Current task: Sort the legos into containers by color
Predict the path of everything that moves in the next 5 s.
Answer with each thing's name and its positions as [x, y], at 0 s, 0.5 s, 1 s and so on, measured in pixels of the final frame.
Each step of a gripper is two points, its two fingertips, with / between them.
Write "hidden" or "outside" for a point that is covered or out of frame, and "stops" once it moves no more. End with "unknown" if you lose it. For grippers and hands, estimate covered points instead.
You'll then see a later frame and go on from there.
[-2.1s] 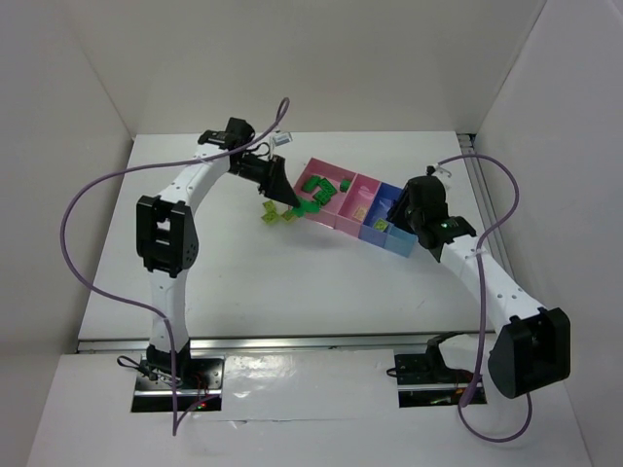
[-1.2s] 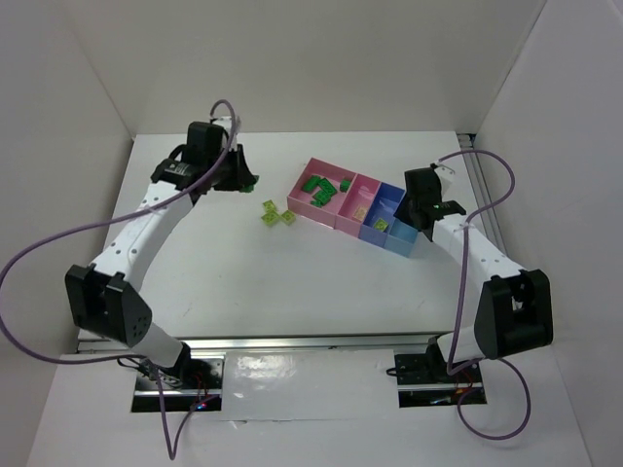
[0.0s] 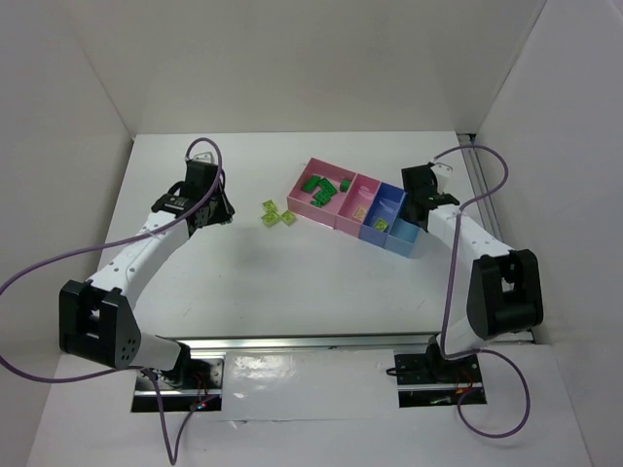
curved dark green lego: hidden [240, 205] [293, 229] [306, 233] [304, 230] [306, 224] [311, 207] [317, 189] [317, 185] stops
small dark green lego: [228, 220] [238, 213] [284, 236] [296, 241] [297, 239] [294, 240] [292, 236] [290, 230] [297, 216] stops
dark green lego: hidden [235, 213] [279, 234] [291, 238] [293, 236] [290, 237] [287, 233] [285, 227] [293, 213] [294, 214] [296, 209]
robot's left gripper: [217, 214]/[225, 212] [229, 207]/[238, 206] [278, 227]/[283, 228] [292, 230]/[294, 230] [294, 227]/[295, 228] [291, 228]/[293, 229] [287, 227]/[289, 228] [284, 221]/[287, 221] [291, 207]/[294, 207] stops
robot's right gripper: [411, 215]/[422, 219] [401, 202]/[427, 211] [349, 196]/[374, 197] [321, 231]/[329, 227] [307, 237]/[311, 234] [305, 234]/[307, 233] [311, 202]/[317, 204] [312, 168]/[335, 175] [317, 199]/[333, 202] [299, 212]/[304, 211] [296, 218]/[297, 217]

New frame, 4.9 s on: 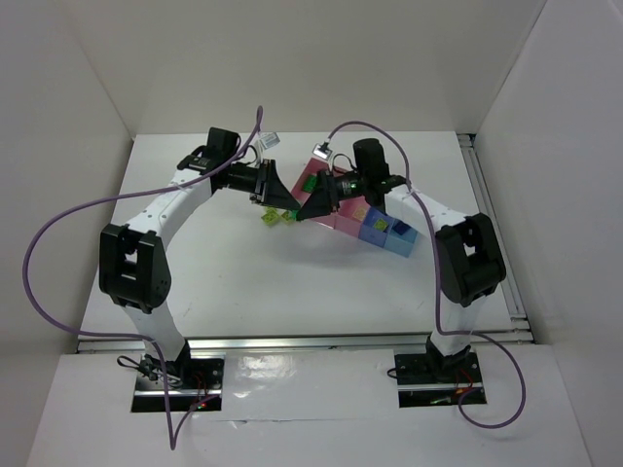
small dark green lego: [296, 216] [299, 217] [327, 198] [333, 189] [339, 191] hidden [344, 186] [344, 187] hidden [344, 187] [344, 187]
dark green lego: [293, 214] [307, 190] [307, 185] [309, 186] [310, 186] hidden hidden [314, 180] [309, 182] [313, 179] [313, 179]
lime green lego: [288, 217] [288, 217] [288, 217] [288, 217] [288, 217] [288, 217] [288, 217] hidden hidden hidden [376, 213]
robot's left gripper: [294, 208]/[297, 208] [296, 202]/[299, 201] [307, 188]/[316, 183] [299, 182]/[317, 173] [239, 192]/[265, 181] [233, 216]/[257, 208] [221, 220]/[243, 210] [221, 225]/[242, 215] [223, 225]/[246, 217] [239, 221]/[267, 219] [249, 220]/[276, 223]
robot's right gripper: [296, 217]/[298, 215] [297, 219]/[299, 218] [329, 202]/[336, 201] [335, 195]/[343, 195] [319, 176]/[344, 179] [285, 225]/[308, 216] [288, 228]/[310, 220] [283, 220]/[296, 214] [319, 205]/[330, 203] [372, 196]/[383, 197] [375, 202]/[395, 204]

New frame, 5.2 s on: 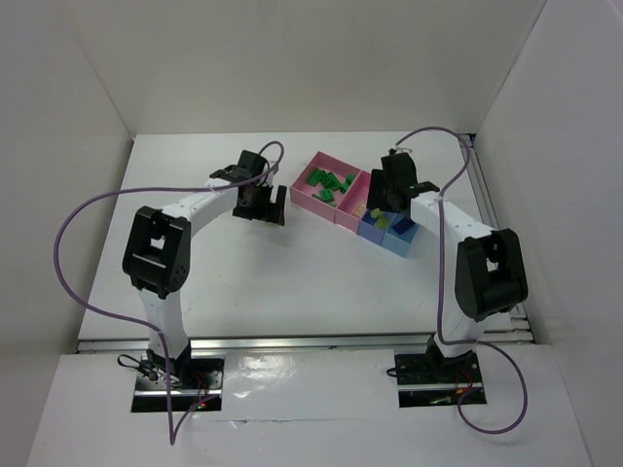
pink and blue compartment tray: [356, 203] [356, 203] [356, 203] [356, 203] [355, 204] [351, 211] [348, 220] stops
small dark green lego: [344, 187] [344, 187] [344, 187] [344, 187] [342, 188] [337, 191] [333, 194] hidden hidden [335, 194] [335, 194]
dark blue lego: [403, 225] [403, 225] [403, 225] [403, 225] [400, 228] [388, 242] [377, 256] stops
lime green lego: [376, 213] [380, 211] [380, 210] [381, 210] [381, 212] hidden [361, 232] stops
lime green lego: [271, 219] [271, 219] hidden hidden [280, 213] [277, 202] [299, 204] [349, 223] [347, 235] stops
robot's left gripper: [252, 218]/[279, 222] [257, 217]/[279, 222] [274, 219]/[288, 223] [273, 215]/[293, 220] [281, 215]/[287, 216] [267, 191]/[272, 190] [303, 203]/[308, 204] [350, 216]/[359, 219] [309, 208]/[327, 210] [262, 205]/[285, 197] [261, 211]/[278, 204]
robot's right gripper: [372, 203]/[394, 206] [372, 202]/[394, 205] [374, 202]/[395, 204] [373, 199]/[393, 202] [345, 214]/[365, 216] [318, 230]/[336, 232] [363, 203]/[386, 208] [406, 195]/[430, 208] [406, 197]/[430, 210] [401, 198]/[424, 211] [397, 201]/[421, 213]

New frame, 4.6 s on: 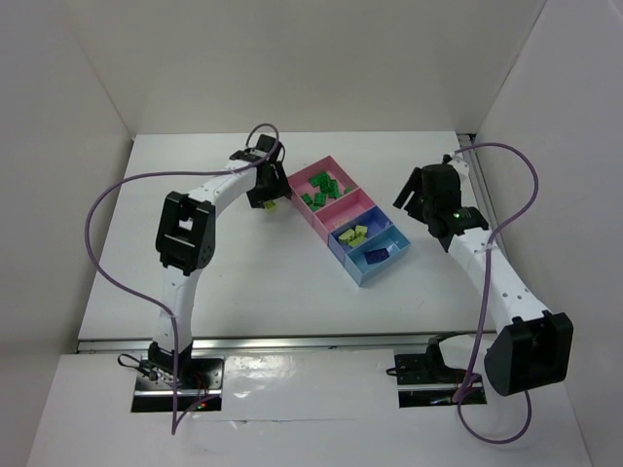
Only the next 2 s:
lime green lego: [270, 206] [271, 209] [277, 207] [332, 221] [355, 233]
robot's left gripper: [264, 206]/[285, 198] [261, 211]/[278, 204] [266, 208]/[271, 206] [349, 215]/[355, 216] [337, 227]/[360, 231]

